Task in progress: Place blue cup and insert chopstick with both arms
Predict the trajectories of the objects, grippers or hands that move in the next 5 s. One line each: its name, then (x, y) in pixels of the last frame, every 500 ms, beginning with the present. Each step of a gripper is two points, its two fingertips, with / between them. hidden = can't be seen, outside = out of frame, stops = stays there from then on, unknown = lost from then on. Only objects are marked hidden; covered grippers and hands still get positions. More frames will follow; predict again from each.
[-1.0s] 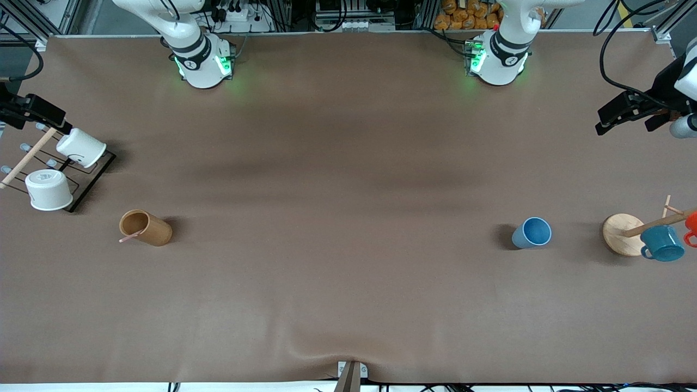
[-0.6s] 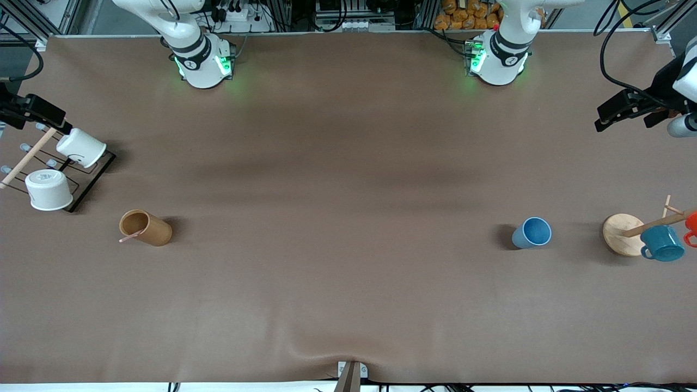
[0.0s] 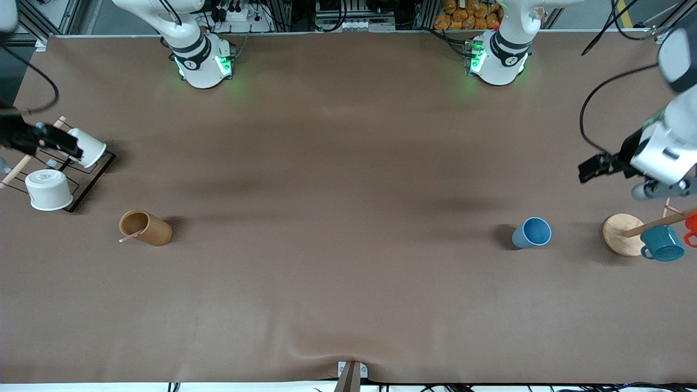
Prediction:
blue cup: (531, 233) (531, 233) (531, 233) (529, 233) (497, 226) (442, 210) (393, 191) (344, 172) stops
pink chopstick: (134, 235) (134, 235) (134, 235) (134, 235) (133, 235) (131, 233) (129, 231) (126, 229) (174, 217) (226, 204) (286, 183)
robot's left gripper: (583, 181)/(623, 176) (560, 211)/(593, 206) (541, 231)/(572, 226) (539, 230)/(553, 229) (518, 230)/(519, 229) (422, 199)/(423, 199) (359, 174)/(360, 174) (349, 166)/(351, 165) (347, 171)/(370, 165) (469, 185)/(505, 169) (567, 187)/(610, 177)
robot's right gripper: (39, 155)/(81, 157) (69, 215)/(108, 213) (92, 249)/(129, 246) (104, 249)/(139, 245) (113, 242)/(139, 239) (117, 241)/(136, 240) (124, 240)/(127, 240) (115, 237)/(119, 237) (90, 230)/(94, 230) (177, 215)/(181, 213) (295, 176)/(297, 173)

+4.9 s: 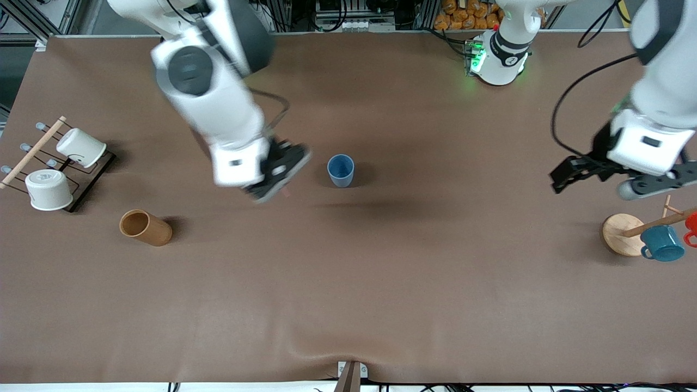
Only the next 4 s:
pink chopstick: (279, 186) (325, 166) (341, 166) (343, 170) (350, 172) stops
robot's left gripper: (558, 189)/(599, 178) (601, 160)/(646, 155) (596, 153)/(641, 149) (595, 153)/(641, 149) (595, 153)/(641, 149) (597, 151)/(643, 148) (599, 141)/(646, 137) stops
robot's right gripper: (281, 184)/(284, 181) (335, 152)/(337, 149) (349, 156)/(351, 153) (347, 160)/(350, 156) (338, 170)/(351, 150) (235, 203)/(268, 181) (99, 175)/(144, 164) (45, 136)/(90, 136) (43, 133)/(86, 135)

